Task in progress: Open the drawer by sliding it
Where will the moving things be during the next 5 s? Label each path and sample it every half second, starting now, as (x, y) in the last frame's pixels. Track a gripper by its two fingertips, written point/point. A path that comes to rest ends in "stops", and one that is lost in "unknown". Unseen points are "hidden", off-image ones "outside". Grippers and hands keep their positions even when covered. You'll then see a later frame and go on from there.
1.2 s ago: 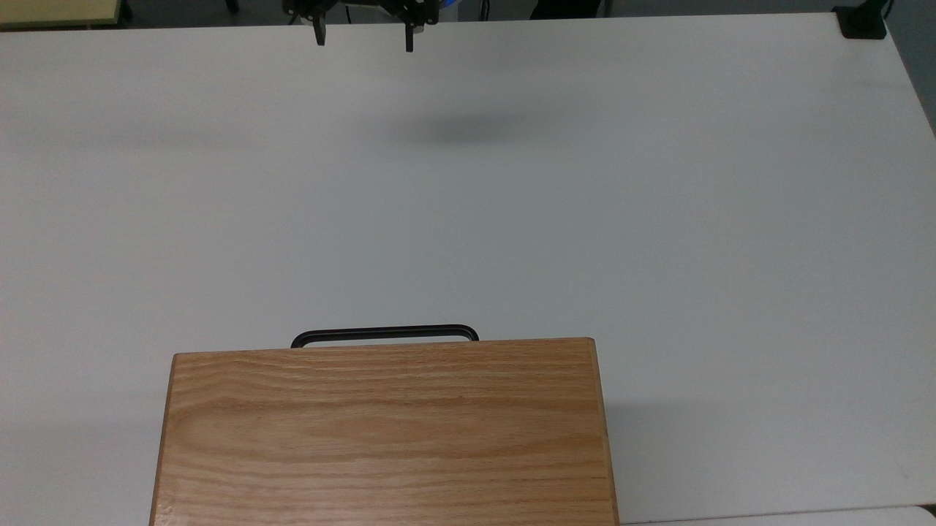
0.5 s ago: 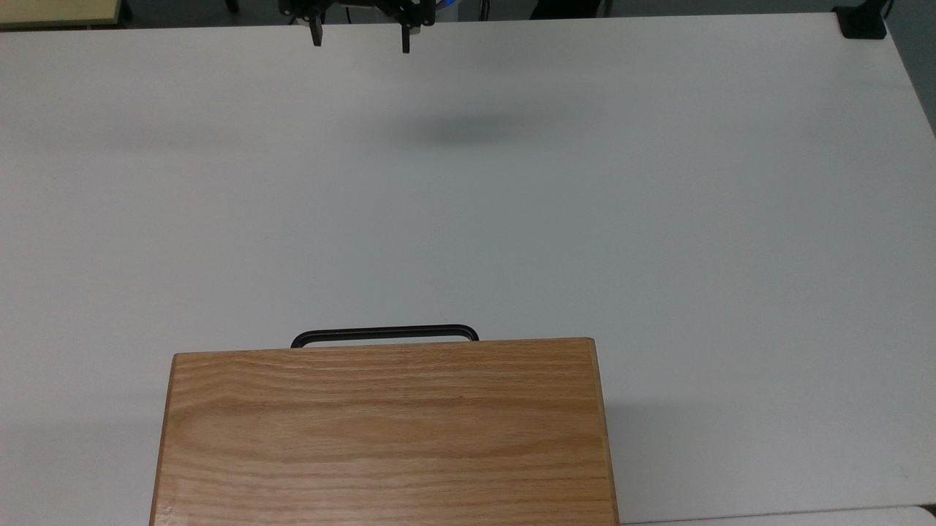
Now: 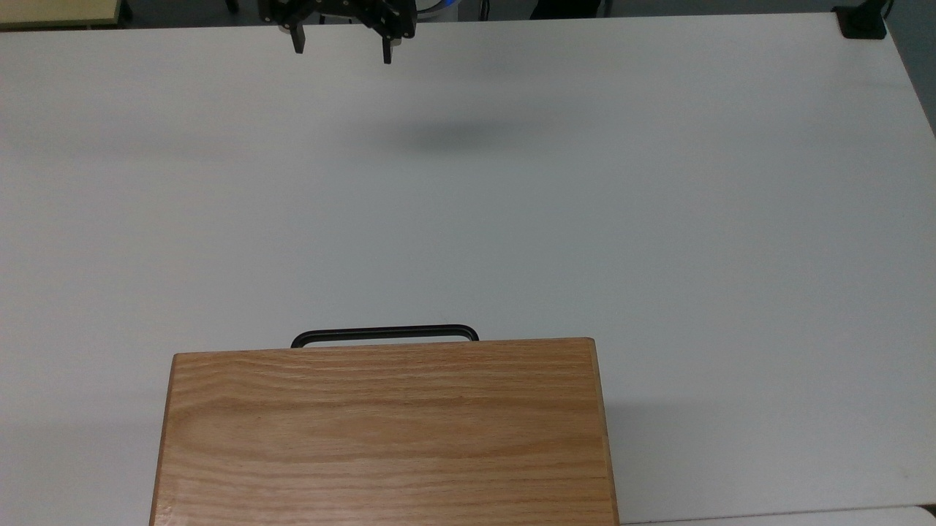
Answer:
wooden drawer with black handle: (388, 457) (388, 457) (388, 457) (388, 457) (388, 457) (388, 457) (388, 457) (388, 457) (388, 457) (388, 455) (389, 428)
gripper: (307, 49)/(386, 58) (304, 46)/(380, 63) (319, 30)/(378, 72) (350, 77)/(377, 128) (364, 167)/(365, 214) (378, 241)/(371, 274) (387, 298)/(378, 321) (394, 328)/(390, 342) (392, 335)/(390, 340) (392, 335)/(390, 339) (393, 307)/(391, 312)

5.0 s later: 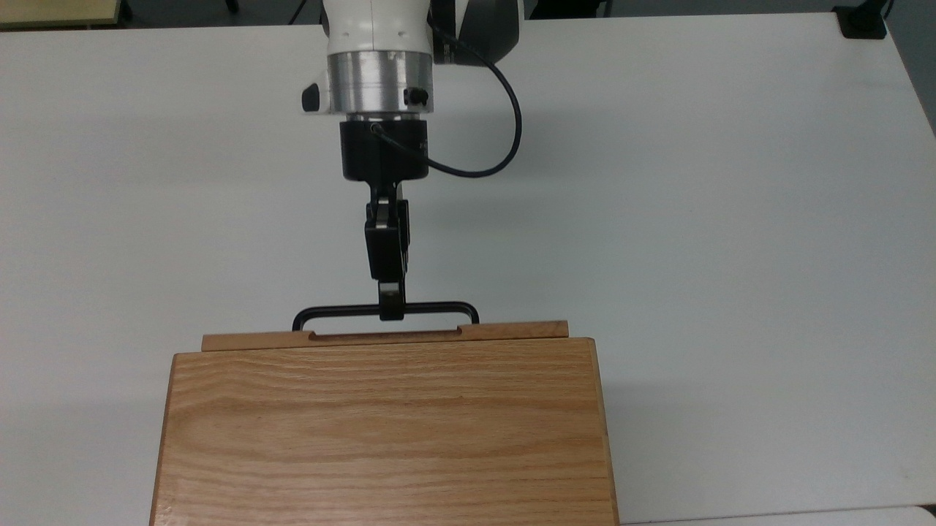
wooden drawer with black handle: (389, 434) (390, 362) (390, 305) (390, 279) (388, 267) stops
gripper: (393, 312)/(391, 316) (394, 248)/(392, 251) (398, 192)/(396, 195) (397, 166)/(396, 170) (384, 102)/(377, 117) (378, 40)/(367, 71) (364, 17)/(388, 53) (349, 1)/(414, 33) outside/(406, 14) (334, 12)/(414, 12) (339, 40)/(418, 40)

